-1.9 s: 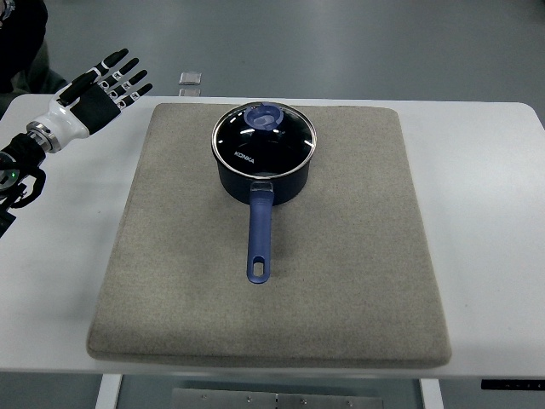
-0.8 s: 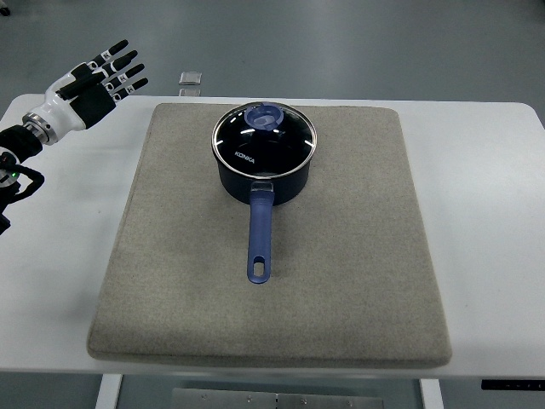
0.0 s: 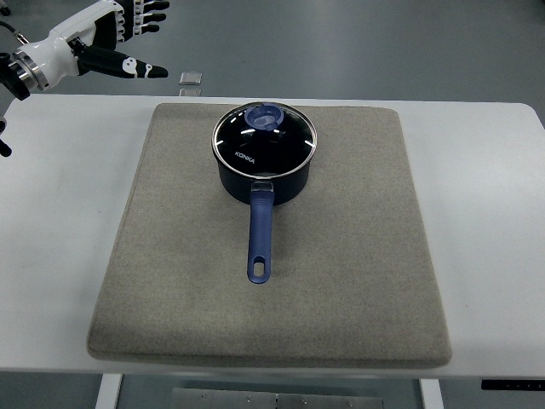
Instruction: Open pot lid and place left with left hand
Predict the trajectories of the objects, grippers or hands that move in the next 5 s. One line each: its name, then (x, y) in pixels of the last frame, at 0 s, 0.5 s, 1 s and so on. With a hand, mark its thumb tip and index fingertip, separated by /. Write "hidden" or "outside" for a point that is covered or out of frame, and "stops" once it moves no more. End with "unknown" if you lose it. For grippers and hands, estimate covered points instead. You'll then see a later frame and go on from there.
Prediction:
black and white robot hand: (167, 73)/(166, 0) (204, 120)/(243, 49) (212, 123)/(259, 64) (220, 125)/(276, 80) (228, 128)/(290, 94) (234, 134)/(296, 101) (240, 140)/(301, 108) (240, 140)/(294, 113) (240, 139)/(286, 116) (241, 134)/(283, 115) (243, 128)/(280, 110)

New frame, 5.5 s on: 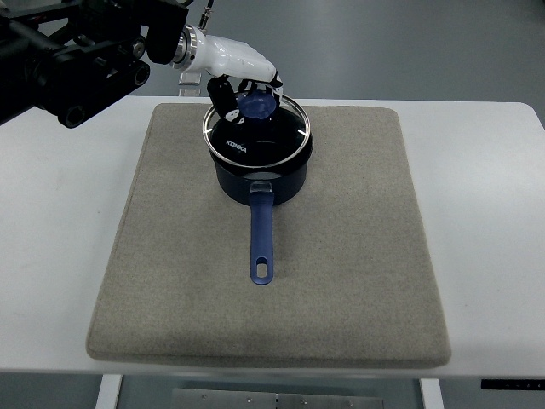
glass pot lid with blue knob: (256, 129) (187, 106) (143, 129) (147, 170) (158, 175) (164, 171) (168, 169) stops
black and white robot hand: (244, 121)/(278, 105) (177, 102)/(204, 85) (132, 125)/(158, 107) (138, 166)/(161, 149) (147, 171)/(171, 153) (149, 167)/(179, 137) (150, 164)/(189, 116) (163, 109)/(169, 49) (167, 83)/(154, 29) (154, 67)/(144, 35) (132, 49)/(133, 34)

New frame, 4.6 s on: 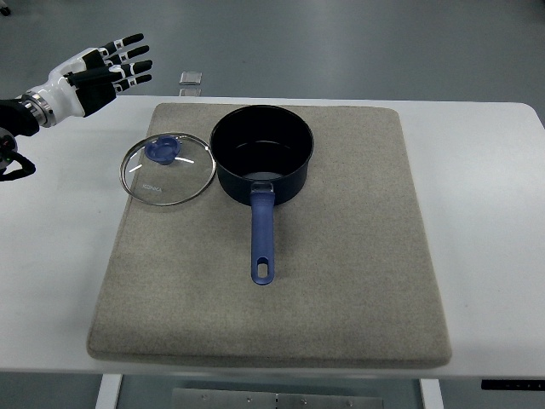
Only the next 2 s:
black and white robot hand: (152, 64)/(142, 36) (128, 46)/(131, 33) (128, 48)/(133, 39) stops

